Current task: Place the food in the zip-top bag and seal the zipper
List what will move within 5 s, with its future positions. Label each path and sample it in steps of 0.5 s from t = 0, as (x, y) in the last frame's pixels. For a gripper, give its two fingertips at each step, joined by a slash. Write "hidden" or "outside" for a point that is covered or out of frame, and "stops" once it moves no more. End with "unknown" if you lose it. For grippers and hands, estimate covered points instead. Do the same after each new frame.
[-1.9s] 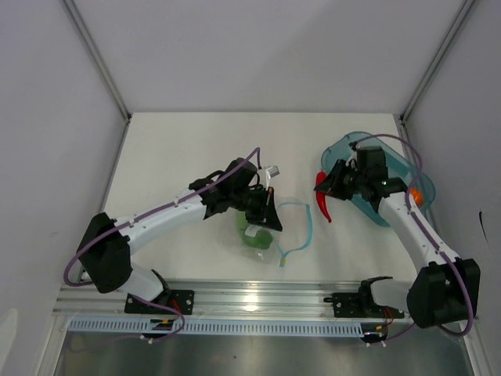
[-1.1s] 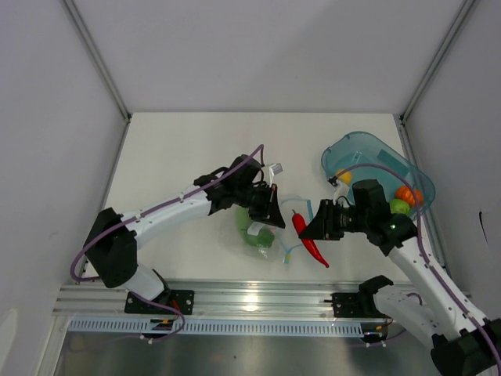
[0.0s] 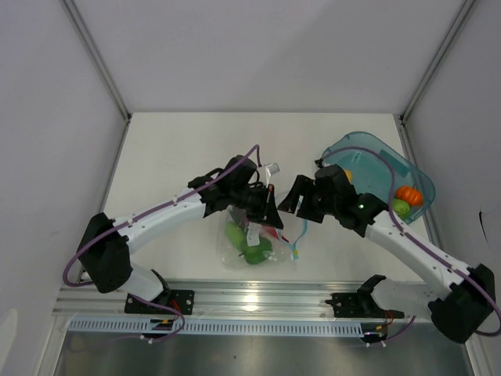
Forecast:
small orange pumpkin: (409, 196) hidden (409, 196) (409, 196) (408, 195) (406, 193) (383, 179) (348, 189) (308, 219) (288, 229) (278, 225)
robot's right gripper: (280, 206)/(297, 213) (349, 167)/(371, 185) (387, 168)/(408, 187) (401, 179)/(423, 194) (402, 187)/(422, 201) (400, 189)/(419, 201) (394, 180)/(413, 191) (339, 176)/(363, 183) (292, 223)/(312, 222) (277, 227)/(300, 226) (303, 197)/(329, 200)

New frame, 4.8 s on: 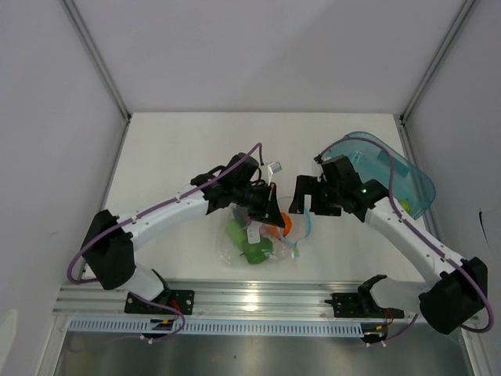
round light green fruit: (398, 209) (398, 209) (398, 209) (398, 209) (396, 210) (386, 200) (354, 184) (292, 219) (293, 224) (293, 231) (285, 226)
light green cucumber: (238, 236) (236, 234) (234, 233) (234, 233) (234, 233) (234, 233) (234, 233) (233, 234) (231, 242) (234, 242) (234, 245)
robot's right gripper: (291, 210)/(316, 212) (347, 178)/(372, 190) (382, 180)/(405, 198) (389, 195)/(410, 213) (390, 200)/(408, 215) (390, 199)/(403, 209) (351, 170)/(364, 180) (282, 215)/(294, 218) (289, 219)/(302, 221) (286, 224)/(299, 227) (276, 217)/(291, 222)

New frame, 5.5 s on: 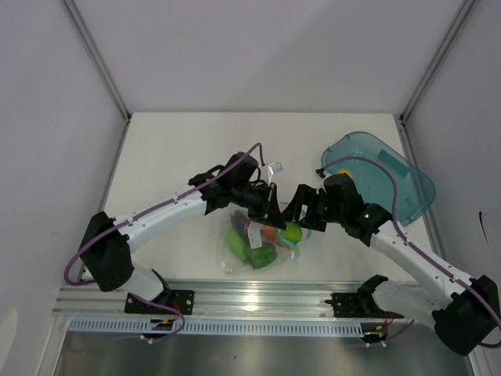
clear zip-top bag with blue zipper: (261, 237) (277, 231) (278, 231) (279, 232) (279, 232) (277, 232) (276, 231) (274, 230) (270, 231) (272, 220) (274, 216)
red chili pepper: (268, 237) (279, 230) (286, 229) (286, 230) (287, 230) (285, 230) (285, 229) (283, 229) (278, 229) (277, 219) (277, 216)
small orange pumpkin: (273, 232) (278, 220) (263, 228) (262, 229) (262, 230) (261, 230) (260, 229) (258, 229) (253, 229) (251, 220) (253, 221)
round light green fruit: (290, 232) (292, 233) (287, 222) (287, 224) (287, 224) (286, 224) (286, 223) (283, 222) (279, 221) (277, 208) (277, 206)
yellow lemon: (344, 176) hidden (344, 176) (344, 176) (343, 176) (347, 172) (310, 202) (298, 224) (291, 233) (290, 218) (293, 213)
green bell pepper: (262, 255) (271, 253) (269, 252) (269, 254) (269, 255) (267, 254) (268, 254) (267, 253) (265, 254) (269, 243) (274, 241)
light green cucumber: (237, 245) (252, 242) (255, 243) (256, 244) (256, 244) (254, 244) (254, 244) (253, 245) (250, 247) (252, 239) (255, 240)
purple eggplant: (242, 225) (260, 227) hidden hidden hidden hidden hidden hidden hidden (271, 226) (274, 225)
robot's left gripper: (286, 228)/(286, 228) (285, 223)/(285, 223) (283, 223)/(283, 223) (282, 224)/(282, 224) (281, 223)/(281, 223) (279, 223)/(279, 223) (279, 222)/(279, 222) (278, 220)/(278, 220) (275, 219)/(275, 219) (273, 207)/(273, 207) (276, 200)/(276, 200)
robot's right gripper: (279, 217)/(297, 223) (296, 194)/(315, 200) (340, 159)/(359, 170) (341, 170)/(355, 180) (337, 173)/(348, 181) (347, 158)/(360, 166) (305, 200)/(317, 199) (285, 224)/(296, 222) (281, 221)/(303, 218) (293, 231)/(309, 226) (283, 238)/(295, 234)

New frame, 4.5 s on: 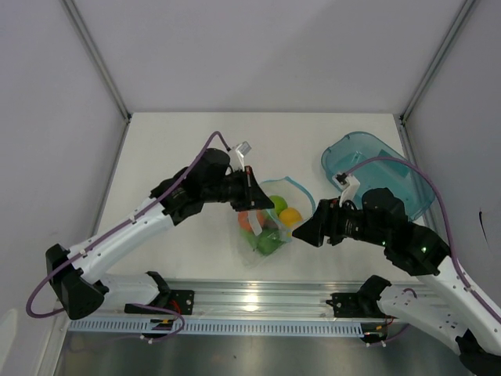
clear zip-top bag with blue zipper: (272, 219) (274, 216) (274, 218) (275, 216) (272, 217) (272, 217) (270, 216) (265, 217) (259, 218) (256, 219) (254, 219)
red chili pepper: (277, 218) (277, 216) (277, 218) (280, 214) (278, 211) (277, 210) (275, 208) (269, 207) (261, 206) stops
small orange pumpkin: (251, 219) (254, 221) (256, 226) (266, 235) (267, 237) (266, 238) (264, 235) (259, 234) (253, 234) stops
round light green fruit: (276, 207) (277, 206) (274, 207) (261, 207) (260, 210) (259, 209) (256, 207) (251, 211) (245, 217) (242, 221) (239, 219)
yellow lemon: (290, 217) (293, 213) (289, 213) (274, 218) (271, 228) (271, 229) (269, 226) (267, 226) (265, 229) (264, 232) (261, 231)
green bell pepper: (269, 242) (274, 241) (280, 242) (292, 238) (292, 240) (291, 240) (289, 236) (285, 232) (280, 229) (277, 228) (276, 232)
light green cucumber: (252, 238) (255, 240) (261, 244) (280, 244) hidden hidden hidden hidden hidden hidden hidden
purple eggplant: (271, 226) (274, 225) (275, 227) hidden hidden hidden (280, 215) (275, 214) (267, 212) (262, 212) hidden
robot's left gripper: (273, 205)/(273, 205) (276, 201)/(276, 201) (275, 208)/(275, 208) (249, 210)/(260, 208) (212, 196)/(233, 191) (238, 188)/(250, 187) (243, 187)/(243, 187) (220, 193)/(220, 193) (214, 219)/(222, 217) (212, 186)/(233, 195) (270, 186)/(276, 215)
robot's right gripper: (292, 232)/(307, 228) (283, 237)/(295, 233) (290, 224)/(290, 224) (290, 209)/(290, 209) (289, 214)/(289, 214) (289, 216)/(289, 216) (293, 216)/(293, 216) (296, 194)/(296, 194) (292, 208)/(292, 208) (292, 211)/(292, 211) (287, 212)/(288, 212)

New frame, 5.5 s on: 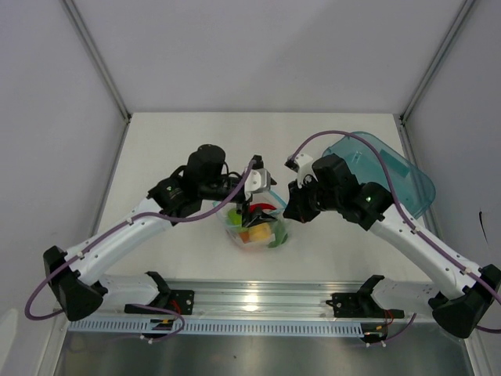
clear zip-top bag with blue zipper: (253, 219) (254, 221) (253, 222) (253, 220) (254, 219) (253, 221) (254, 222) (254, 222) (255, 228) (257, 233) (260, 237)
red chili pepper: (257, 208) (257, 208) (254, 210) (254, 209) (256, 209) (255, 211) (256, 211) (256, 210) (257, 219) (259, 223) (262, 226)
small orange pumpkin: (250, 233) (250, 233) (251, 235) (252, 236) (253, 237) (253, 237) (253, 237) (254, 236) (254, 243) (256, 251) (262, 257)
round light green fruit: (238, 219) (238, 219) (238, 221) (239, 221) (240, 218) (239, 220) (239, 221) (239, 222) (239, 226) (240, 233) (243, 240)
yellow lemon: (260, 231) (261, 230) (261, 230) (261, 230) (261, 229) (261, 230) (262, 230) (263, 228) (262, 233) (263, 238) (266, 241)
green bell pepper: (276, 233) (276, 233) (276, 231) (277, 232) (277, 233) (277, 233) (278, 233) (279, 231) (279, 238) (282, 245) (288, 248)
robot's left gripper: (277, 186)/(278, 219) (283, 196)/(281, 223) (280, 204)/(280, 214) (284, 191)/(284, 216) (282, 199)/(280, 219) (278, 210)/(277, 224) (279, 210)/(281, 221) (280, 209)/(280, 209) (280, 219)/(280, 219) stops
robot's right gripper: (286, 213)/(286, 213) (286, 212)/(286, 212) (287, 212)/(288, 212) (288, 213)/(288, 213) (288, 212)/(288, 212) (288, 212)/(288, 212) (288, 213)/(288, 212) (288, 212)/(288, 212) (287, 212)/(310, 199) (293, 226)/(303, 217) (290, 220)/(292, 218)

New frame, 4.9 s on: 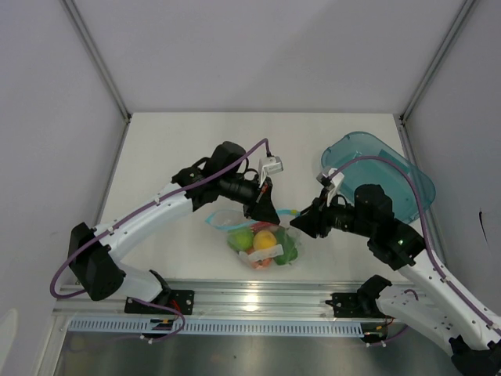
clear zip-top bag with blue zipper: (258, 237) (265, 235) (264, 237) (264, 236) (264, 235) (264, 234) (267, 237) (271, 241) (271, 241) stops
red chili pepper: (261, 226) (266, 226) (264, 229) (262, 227) (263, 227) (264, 227) (266, 231) stops
small orange pumpkin: (258, 256) (268, 254) (266, 255) (265, 256) (265, 257) (265, 257) (268, 260) (273, 262) stops
round light green fruit: (241, 239) (247, 239) (247, 237) (247, 237) (247, 237) (247, 237) (251, 239) (254, 241) (254, 241) stops
yellow lemon: (265, 241) (270, 239) (271, 243) (271, 245) (270, 245) (270, 246) (271, 249) (272, 251) stops
green bell pepper: (285, 249) (293, 246) (293, 248) (292, 250) (292, 251) (291, 251) (294, 253) (297, 256) (297, 256) stops
light green cucumber: (287, 248) (294, 244) (294, 244) (294, 245) (294, 245) (294, 246) (299, 248) (305, 249) (304, 250) (302, 251) (300, 250)
purple eggplant: (272, 230) (277, 230) (276, 231) (276, 232) (276, 232) (276, 233) (278, 235) (282, 237) (281, 238) stops
robot's left gripper: (280, 222)/(280, 222) (283, 221)/(283, 221) (285, 216)/(285, 220) (292, 214)/(293, 220) (294, 213)/(295, 219) (295, 214)/(296, 218) (295, 216)/(295, 216) (293, 216)/(293, 216) (283, 216)/(283, 216) stops
robot's right gripper: (291, 221)/(295, 216) (289, 218)/(289, 218) (287, 222)/(287, 222) (287, 223)/(287, 223) (287, 224)/(287, 224) (287, 224)/(287, 224) (286, 225)/(286, 225) (289, 224)/(289, 224) (289, 224)/(289, 224) (279, 230)/(284, 223) (277, 229)/(277, 228)

